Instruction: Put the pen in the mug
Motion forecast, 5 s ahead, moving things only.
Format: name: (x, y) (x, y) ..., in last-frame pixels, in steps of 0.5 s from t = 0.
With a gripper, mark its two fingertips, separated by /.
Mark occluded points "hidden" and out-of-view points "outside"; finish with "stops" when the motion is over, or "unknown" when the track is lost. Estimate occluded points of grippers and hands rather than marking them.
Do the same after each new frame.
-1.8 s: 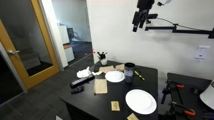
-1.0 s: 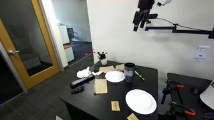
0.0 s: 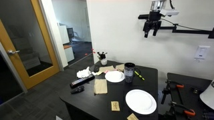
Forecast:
gripper: (153, 36)/(146, 37) (156, 43)/(148, 44) (158, 50)/(149, 51) (156, 55)/(147, 56) (152, 59)/(144, 60) (148, 61)/(139, 61) (146, 65)/(138, 66) (146, 66)/(138, 67) (145, 69)/(137, 70) (143, 70)/(135, 71) (143, 71)/(134, 72)

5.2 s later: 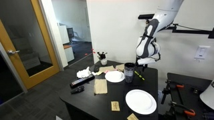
yellow highlighter pen: (139, 75) (139, 75) (140, 75) (139, 73) (138, 67) (138, 62) (137, 56) (136, 52) (135, 51) (134, 52) (134, 54)
gripper: (143, 71)/(134, 72) (141, 72)/(136, 73) (139, 72)/(138, 73) (138, 71)/(137, 71) (136, 65)/(135, 66) (135, 60)/(134, 60) (134, 54)/(133, 55) (132, 51)/(131, 52) (130, 49)/(129, 50) (128, 50)/(127, 50) (127, 55)/(126, 55)

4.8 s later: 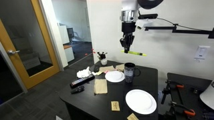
yellow highlighter pen: (134, 53) (134, 56) (133, 55) (130, 53) (127, 49) (126, 46) (127, 42) (130, 41) (133, 43) (134, 45) hidden
gripper: (127, 52)/(126, 53) (127, 55)/(126, 56) (126, 54)/(125, 55) (124, 51)/(123, 52) (122, 45)/(121, 46) (122, 39)/(120, 40) (126, 36)/(124, 36) (130, 34)/(128, 34) (133, 37)/(131, 37) (135, 41)/(133, 42) (135, 42)/(133, 42)

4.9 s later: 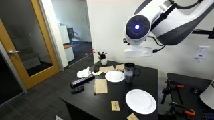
gripper: (135, 42)/(133, 42) (135, 43)/(133, 43) (137, 41)/(135, 41) (135, 42)/(133, 42) (134, 46)/(132, 46) (134, 50)/(133, 50) (134, 51)/(132, 51) (132, 51)/(130, 51) (131, 54)/(129, 54) (131, 58)/(129, 58) (134, 59)/(126, 60)

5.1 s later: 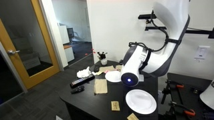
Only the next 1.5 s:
gripper: (135, 60)/(125, 60) (135, 60)/(124, 60) (136, 57)/(124, 57) (139, 46)/(126, 45)

